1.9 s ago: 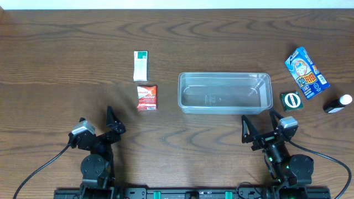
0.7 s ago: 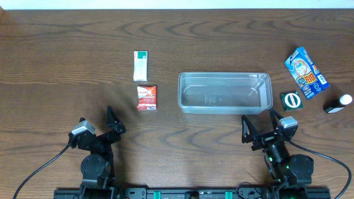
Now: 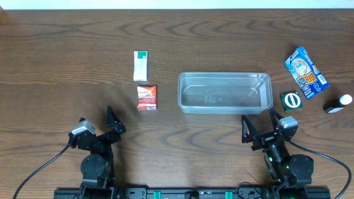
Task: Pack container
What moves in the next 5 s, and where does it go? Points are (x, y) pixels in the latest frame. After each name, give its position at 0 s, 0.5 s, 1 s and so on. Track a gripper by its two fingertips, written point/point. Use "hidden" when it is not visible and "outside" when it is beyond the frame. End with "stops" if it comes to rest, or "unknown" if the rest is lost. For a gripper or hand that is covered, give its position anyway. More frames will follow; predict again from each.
robot's right gripper: (244, 116)/(270, 110) (244, 116)/(270, 110) (244, 116)/(270, 110) (245, 116)/(269, 110) (244, 116)/(270, 110) (245, 115)/(271, 108) (263, 104)/(294, 97) (291, 54)/(325, 58) (318, 44)/outside (307, 52)/(342, 42) (305, 63)/(330, 57)

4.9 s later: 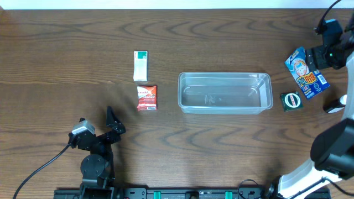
blue Kool Fever box: (308, 73) (307, 73) (307, 73) (306, 74) (313, 63) (263, 63) (228, 70) (215, 88) (208, 97) (207, 101) (207, 104)
robot's right gripper: (307, 62)/(333, 55) (299, 71)/(320, 66) (303, 71)/(317, 68) (306, 71)/(311, 70) (315, 59)/(317, 58) (278, 36)/(279, 35) (226, 70)/(226, 69) (213, 83)/(213, 83) (207, 95)/(207, 95) (206, 100)/(206, 99) (205, 112)/(206, 95)

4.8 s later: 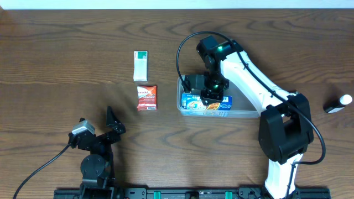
robot's right gripper: (205, 105)/(206, 99) (205, 112)/(206, 93) (202, 102)/(205, 80) (207, 95)/(214, 73) (208, 97)/(214, 76) (210, 102)/(210, 102) (207, 111)/(207, 111) (206, 111)/(206, 111) (207, 114)/(207, 114) (207, 114)/(207, 114) (208, 107)/(208, 106)

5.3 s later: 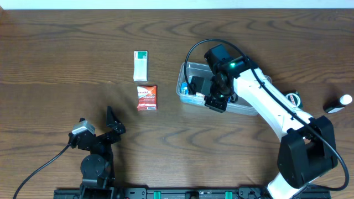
clear plastic container: (224, 89) (224, 89) (224, 89) (224, 89) (224, 89) (224, 89) (224, 89) (224, 88) (223, 92) (223, 96) (223, 96)
robot's right gripper: (208, 105)/(208, 105) (204, 103)/(204, 103) (201, 96)/(201, 96) (201, 97)/(201, 97) (203, 96)/(203, 96) (203, 95)/(203, 95) (205, 90)/(205, 90) (207, 84)/(208, 83) (202, 100)/(202, 99) (205, 108)/(205, 108) (206, 89)/(208, 86)

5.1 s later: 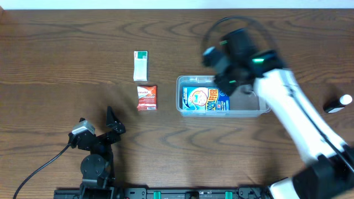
small dark green box: hidden (291, 101) (291, 101) (291, 101) (291, 101) (290, 100) (287, 90) (276, 72) (235, 72) hidden (191, 92)
robot's right gripper: (219, 82)/(222, 79) (271, 82)/(299, 75) (273, 92)/(298, 86) (280, 96)/(305, 92) (277, 104)/(301, 101) (283, 102)/(295, 101) (280, 89)/(294, 89) (269, 71)/(284, 70) (222, 65)/(237, 63) (187, 83)/(202, 81) (185, 93)/(199, 90)

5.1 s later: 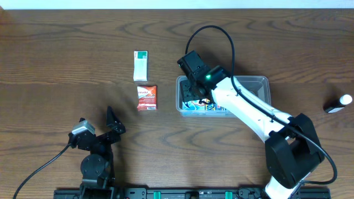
robot's left gripper: (82, 118)/(108, 108) (82, 118)/(108, 108) (82, 118)/(108, 108) (82, 118)/(108, 108) (82, 118)/(108, 108) (82, 118)/(108, 108) (82, 118)/(108, 108) (82, 118)/(108, 108) (82, 118)/(108, 108) (82, 118)/(108, 107) (93, 118)/(120, 111)
robot's right gripper: (185, 93)/(199, 90) (184, 90)/(199, 88) (181, 91)/(200, 90) (179, 92)/(205, 89) (255, 62)/(288, 68) (324, 66)/outside stops

